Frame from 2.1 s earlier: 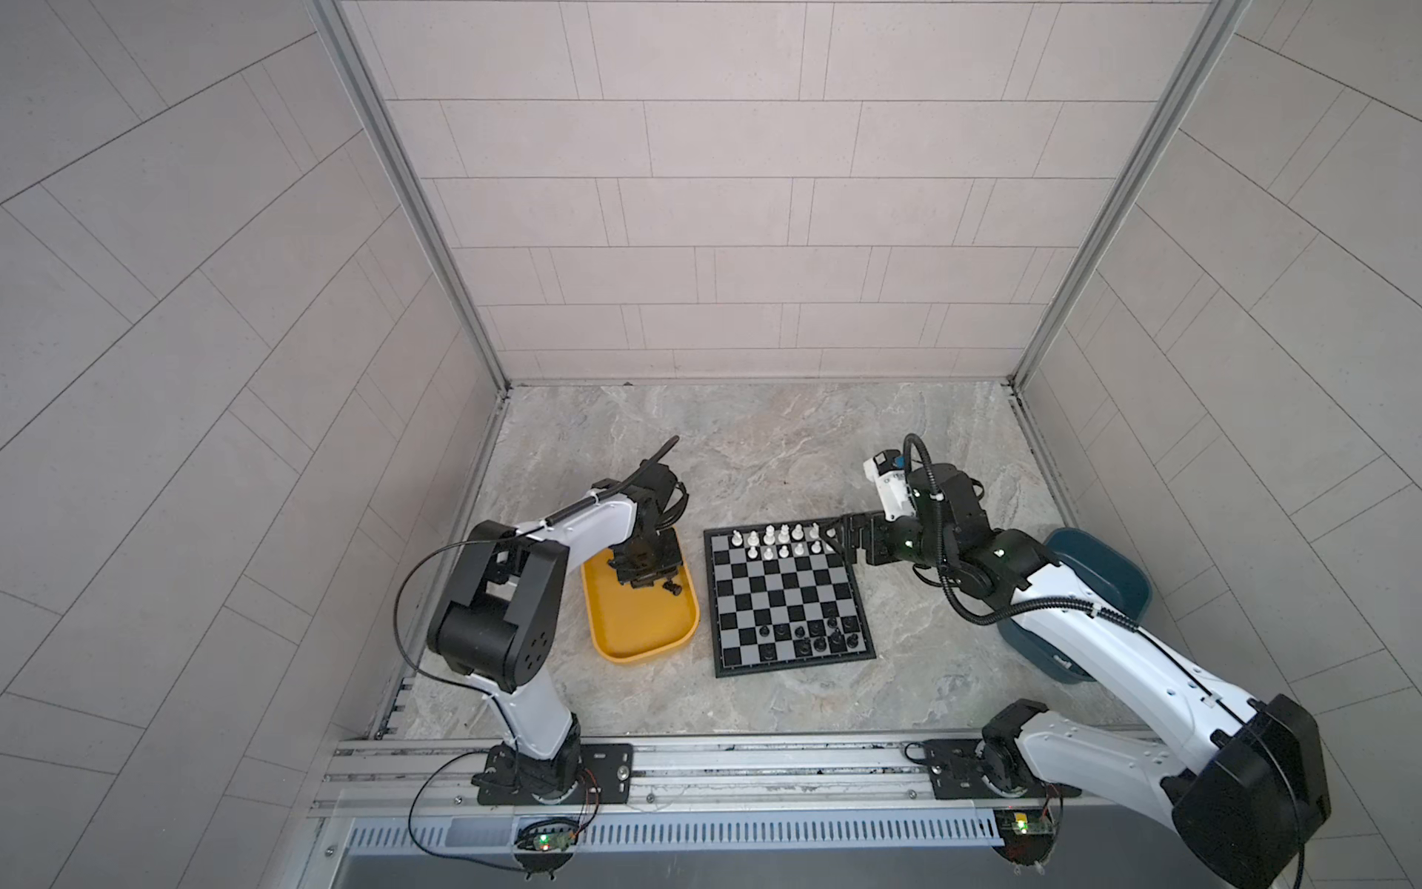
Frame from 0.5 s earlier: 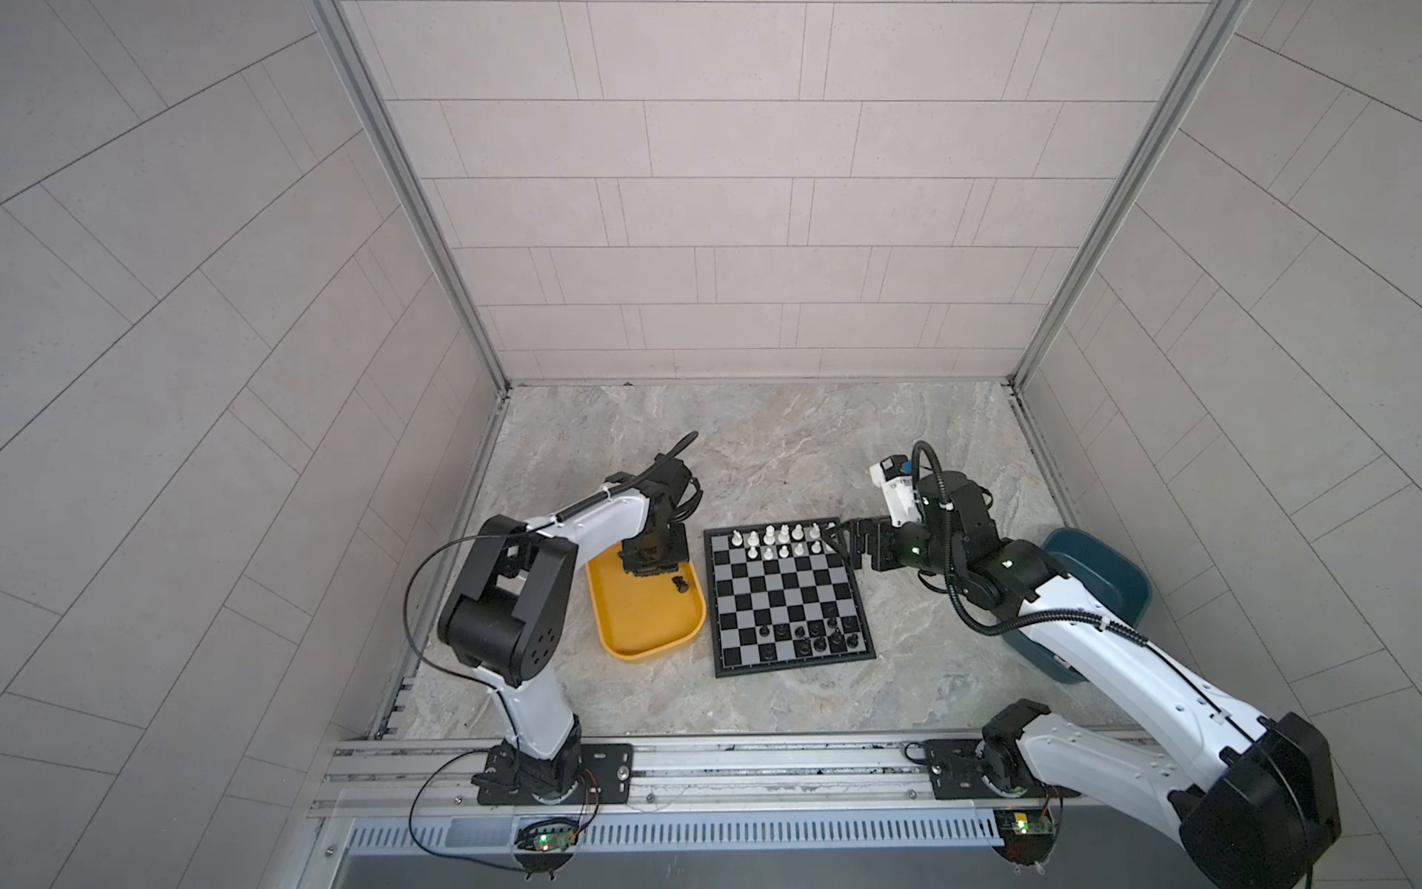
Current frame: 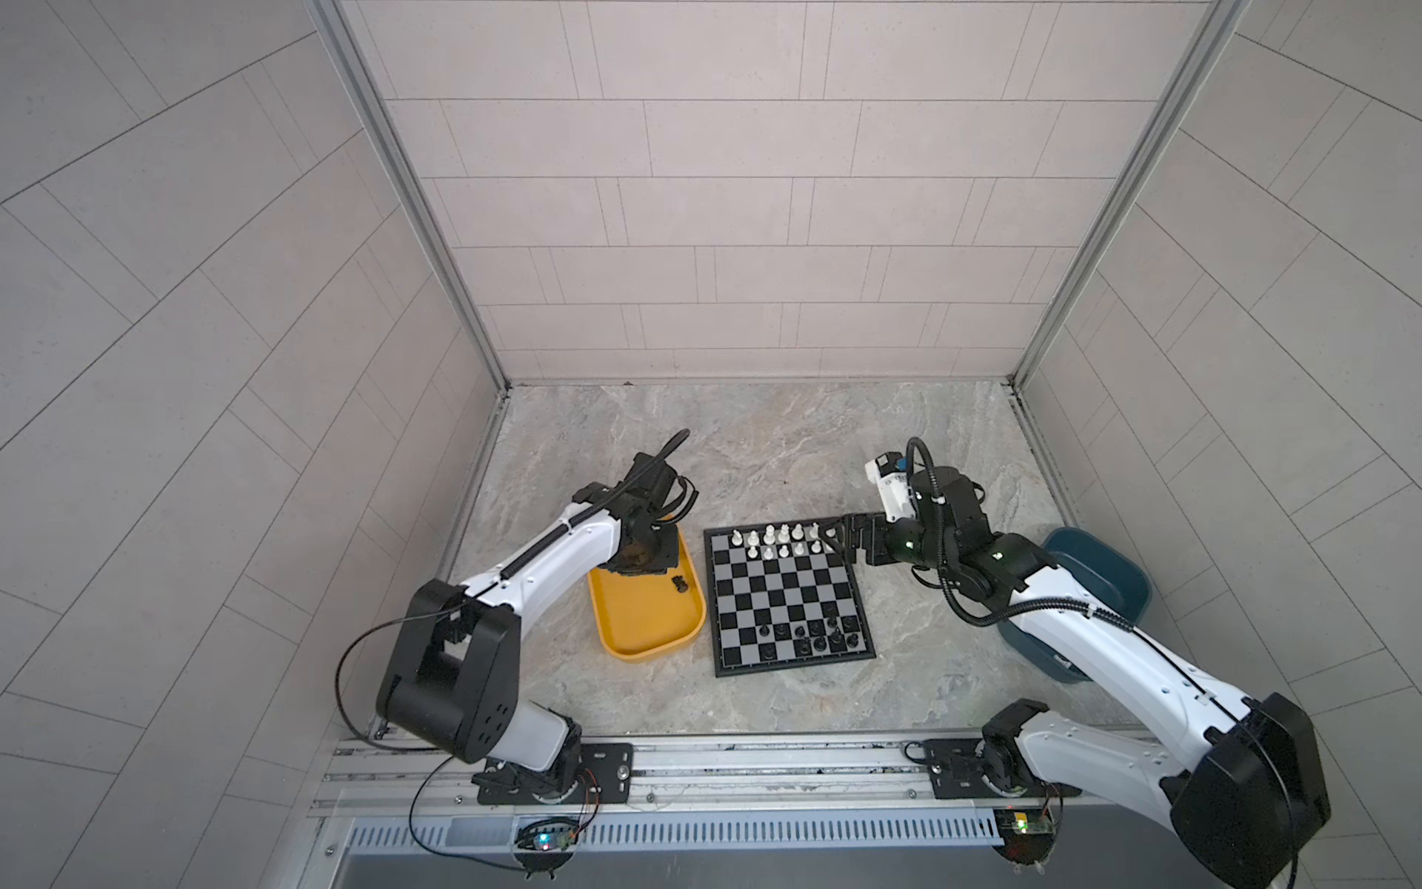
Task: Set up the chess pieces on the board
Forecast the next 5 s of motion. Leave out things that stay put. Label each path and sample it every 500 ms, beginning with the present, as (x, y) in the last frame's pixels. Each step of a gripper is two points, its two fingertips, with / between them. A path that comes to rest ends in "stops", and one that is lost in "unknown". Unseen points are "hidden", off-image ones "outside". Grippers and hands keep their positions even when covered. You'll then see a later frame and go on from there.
left gripper: (660, 565)/(653, 569) (687, 556)/(682, 562) (721, 550)/(721, 557) (747, 545)/(749, 552) (751, 544)/(753, 551) (745, 536)/(746, 557) (731, 525)/(723, 564) (679, 516)/(681, 560) (661, 528)/(672, 559) stops
right gripper: (818, 525)/(822, 551) (800, 491)/(811, 513) (772, 497)/(785, 515) (751, 515)/(760, 532) (749, 529)/(753, 542) (753, 532)/(758, 543) (759, 534)/(763, 544) (750, 592)/(756, 599) (735, 640)/(742, 645) (728, 648)/(736, 653) (726, 650)/(735, 655)

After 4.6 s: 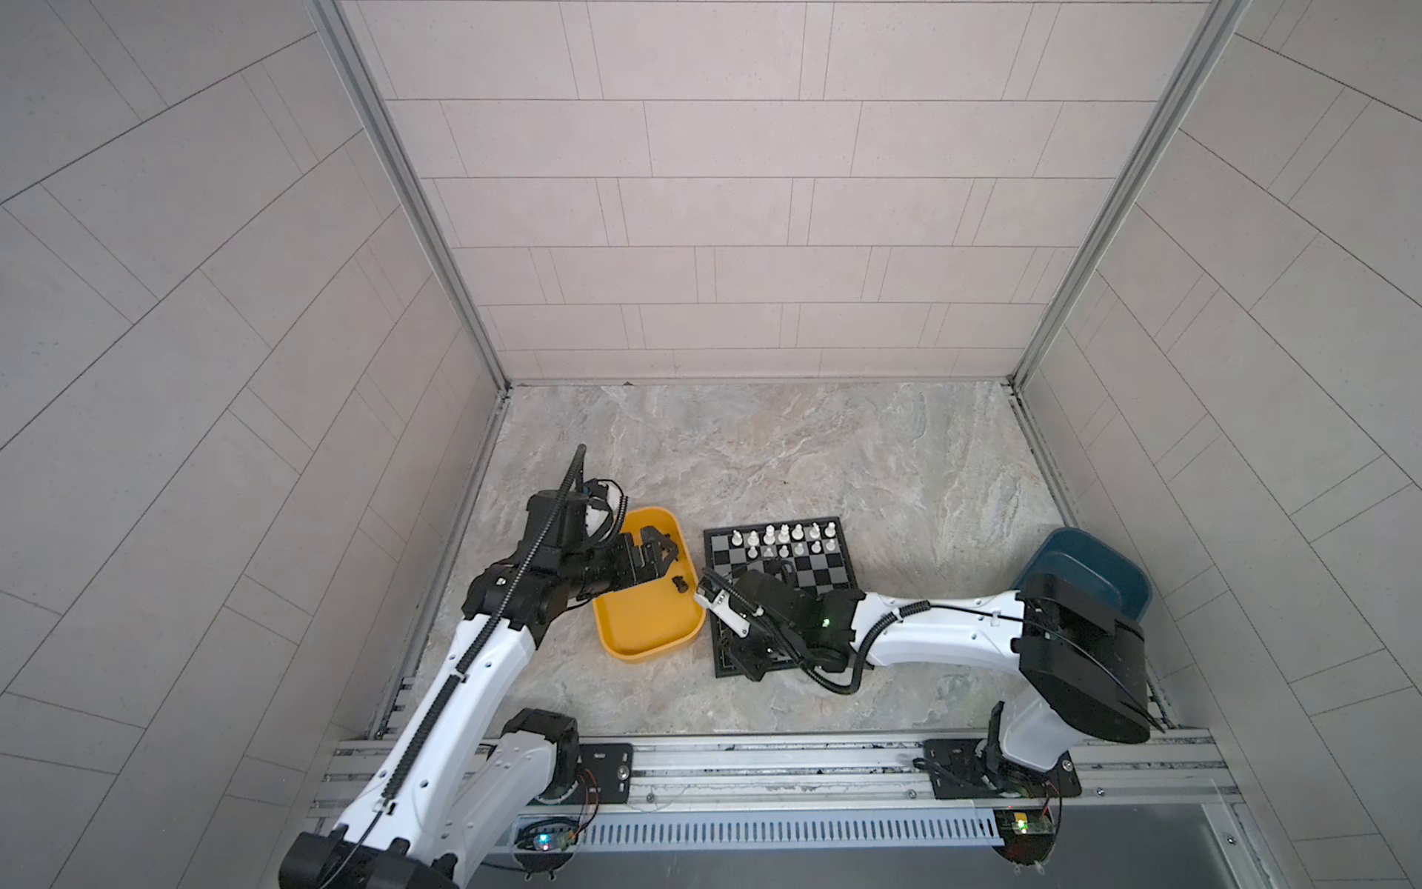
left gripper: (664, 529)/(675, 558) (664, 529)/(675, 558) (662, 528)/(673, 558) (662, 530)/(670, 560) (671, 551)/(659, 579) (680, 574)/(653, 599) (685, 578)/(662, 599) (685, 579)/(665, 596) (681, 580)/(666, 593) (676, 582)/(666, 590) (669, 560)/(662, 565)
right gripper: (726, 649)/(735, 653) (726, 651)/(735, 655) (725, 649)/(738, 656) (739, 605)/(752, 620) (775, 555)/(791, 579) (809, 538)/(829, 564) (822, 536)/(838, 560) (825, 535)/(842, 560) (827, 534)/(843, 559) (828, 534)/(844, 558) (809, 522)/(827, 547)

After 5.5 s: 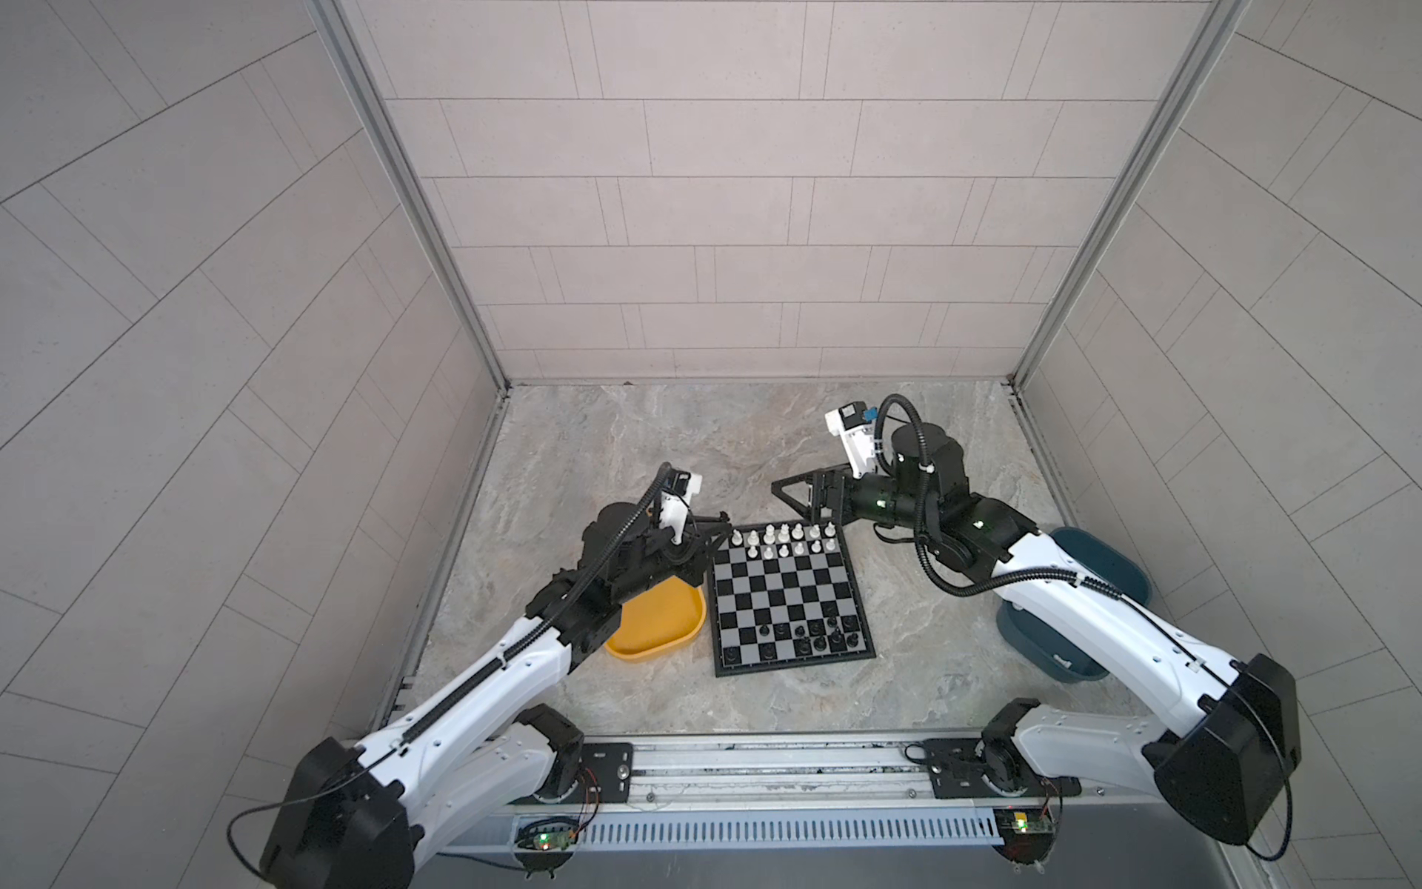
left gripper: (724, 522)/(724, 531) (740, 522)/(742, 531) (747, 524)/(749, 534) (741, 528)/(738, 553) (712, 534)/(706, 570) (675, 536)/(682, 558) stops
right gripper: (771, 485)/(784, 505) (735, 511)/(749, 529) (738, 516)/(747, 530) (752, 519)/(758, 531) (762, 561)/(767, 570) (747, 649)/(755, 653) stops

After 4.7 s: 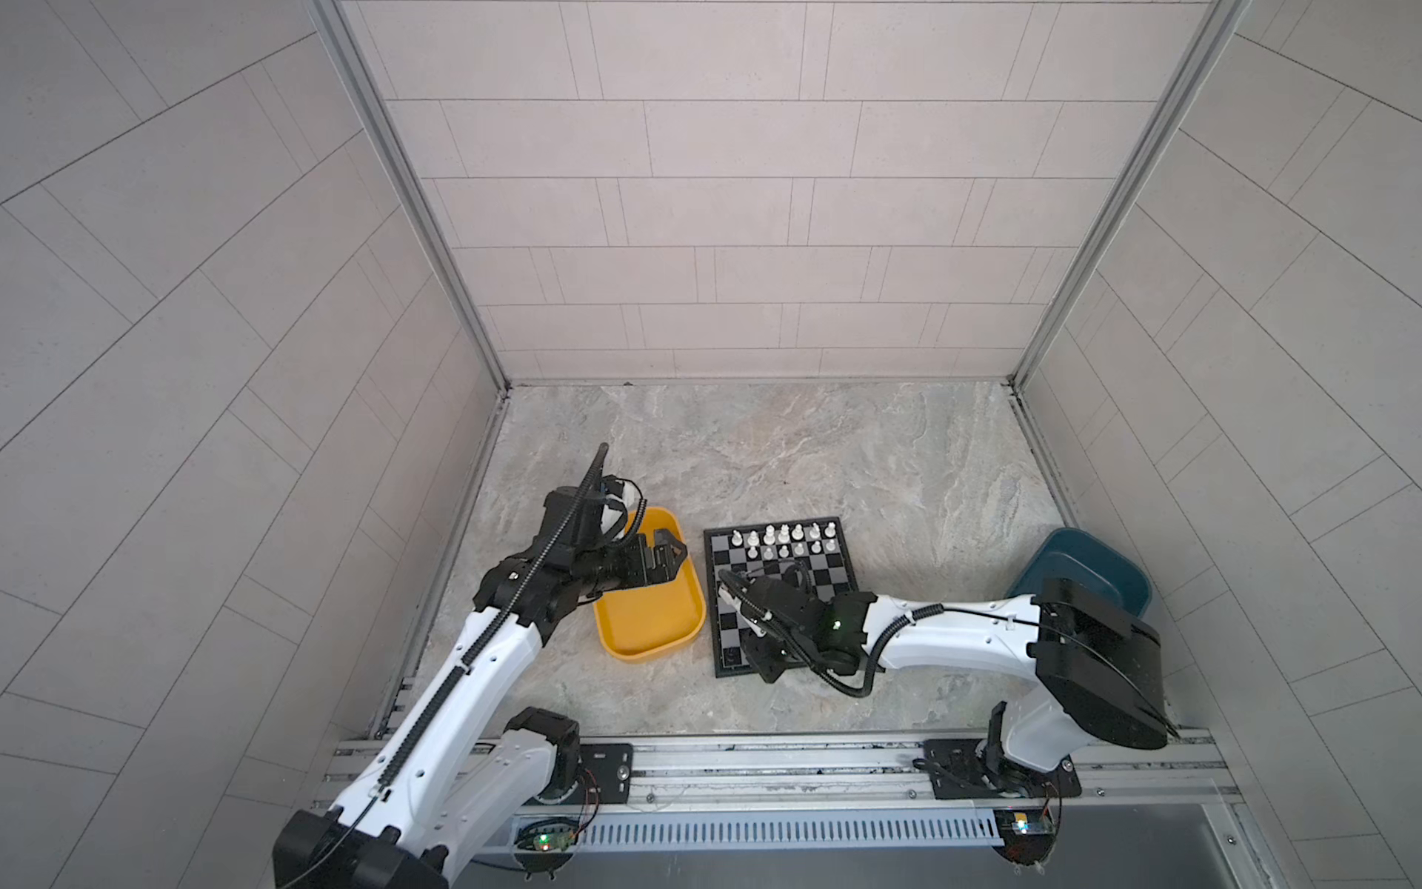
left gripper: (675, 536)/(684, 556) (675, 536)/(684, 556) (675, 536)/(684, 556) (668, 531)/(678, 556) (666, 544)/(640, 561) (670, 545)/(639, 550) (671, 547)/(647, 549) (662, 547)/(644, 549) (668, 541)/(656, 545) stops
right gripper: (744, 649)/(753, 653) (744, 649)/(753, 653) (742, 649)/(755, 655) (737, 635)/(752, 643) (761, 559)/(775, 578) (791, 530)/(804, 553) (804, 527)/(818, 549) stops

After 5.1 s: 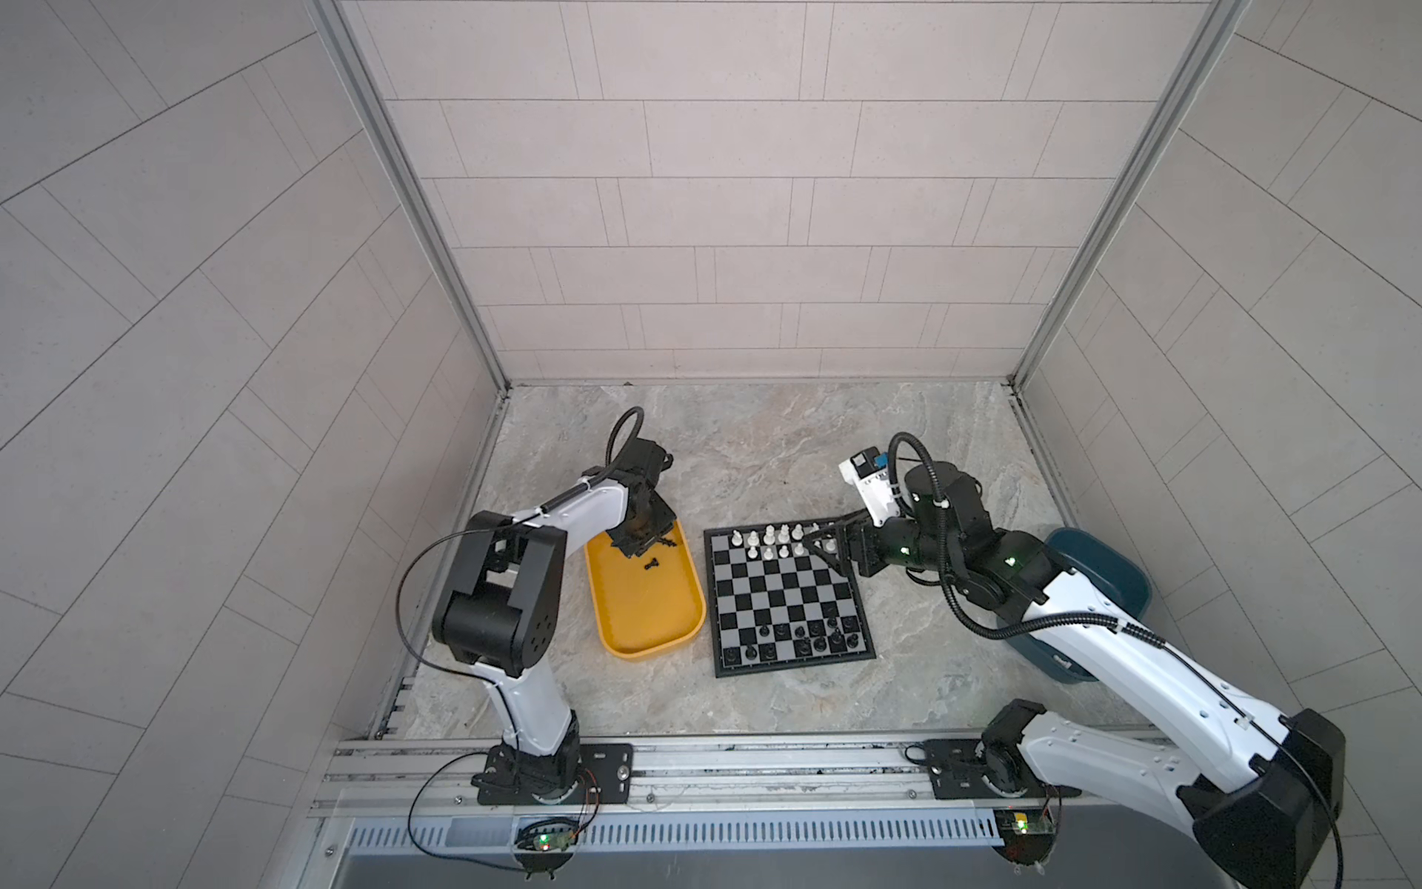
black chess pawn: (667, 542) (667, 545) (655, 540) (682, 537) (699, 534) (702, 533) (702, 533) (723, 541) hidden hidden hidden
left gripper: (664, 538)/(658, 542) (664, 540)/(658, 545) (655, 536)/(649, 542) (679, 532)/(674, 539) (694, 530)/(692, 538) (698, 529)/(696, 538) (698, 527)/(696, 538) (692, 513)/(663, 554) (675, 520)/(668, 555) (667, 527)/(671, 553) (655, 525)/(660, 558)
right gripper: (800, 533)/(818, 553) (804, 533)/(822, 556) (804, 533)/(822, 556) (733, 533)/(746, 557) (697, 533)/(707, 555) (695, 533)/(700, 547) (699, 533)/(702, 543) (721, 539)/(725, 548) (771, 593)/(778, 599) (778, 633)/(787, 636) (778, 633)/(787, 636)

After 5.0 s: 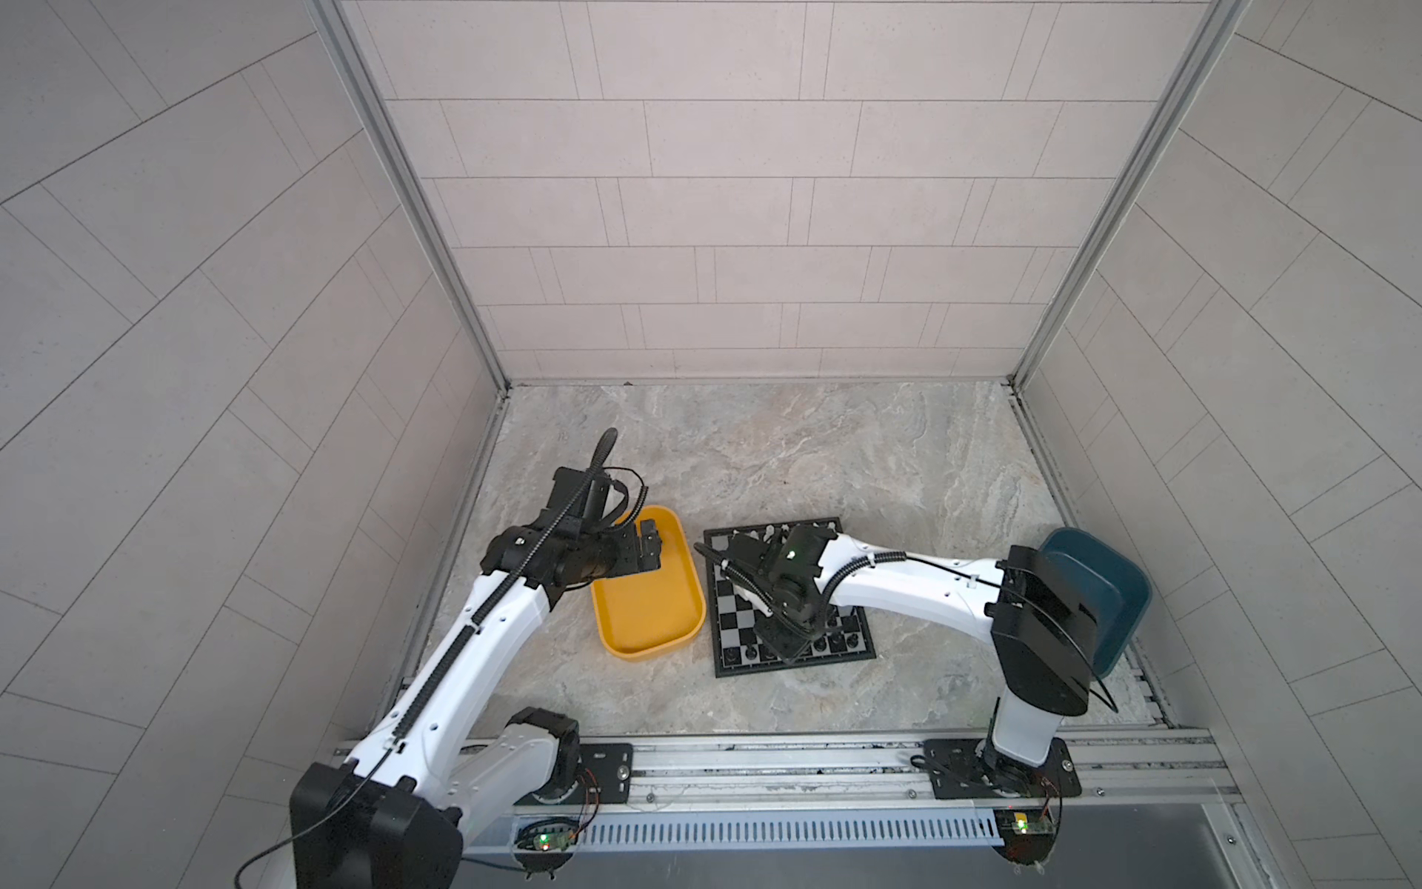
black chess pawn: hidden hidden hidden hidden (642, 560) (642, 560) (640, 559) (637, 558) (647, 547) (673, 527) (692, 502)
left gripper: (655, 525)/(660, 558) (642, 529)/(647, 560) (642, 529)/(647, 560) (651, 527)/(653, 560) (657, 552)/(627, 562) (654, 552)/(628, 555) (650, 552)/(632, 554) (644, 553)/(633, 555) (651, 540)/(642, 545) (675, 520)/(669, 529) (693, 495)/(688, 504)
right gripper: (778, 633)/(787, 636) (775, 633)/(786, 636) (767, 631)/(782, 636) (760, 599)/(777, 611) (802, 552)/(820, 573) (813, 541)/(830, 563) (817, 539)/(835, 561) (821, 537)/(837, 559) (800, 532)/(815, 556) (735, 531)/(753, 556) (702, 501)/(715, 522)

